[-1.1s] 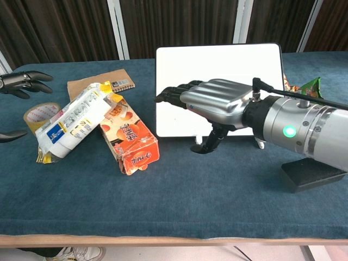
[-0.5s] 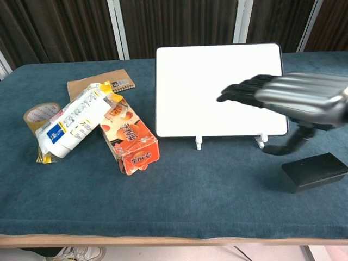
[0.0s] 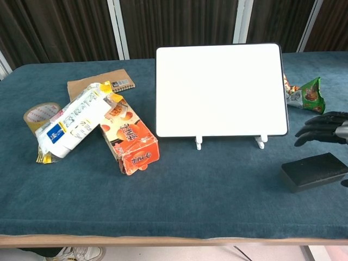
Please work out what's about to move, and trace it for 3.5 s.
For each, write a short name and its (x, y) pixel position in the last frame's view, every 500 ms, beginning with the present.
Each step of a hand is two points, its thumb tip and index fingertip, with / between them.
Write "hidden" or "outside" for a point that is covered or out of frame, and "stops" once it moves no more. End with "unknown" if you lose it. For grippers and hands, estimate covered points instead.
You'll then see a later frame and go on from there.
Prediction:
black whiteboard eraser: (315, 172) (320, 175) (318, 170) (290, 129) (238, 72) (224, 77) stops
right robot hand: (341, 183)/(295, 145) (332, 185)/(304, 161) (328, 180)/(304, 159) (296, 140)/(279, 115) (242, 83)/(230, 59) (229, 86)/(214, 64) (231, 89)/(209, 57) (234, 90)/(206, 47)

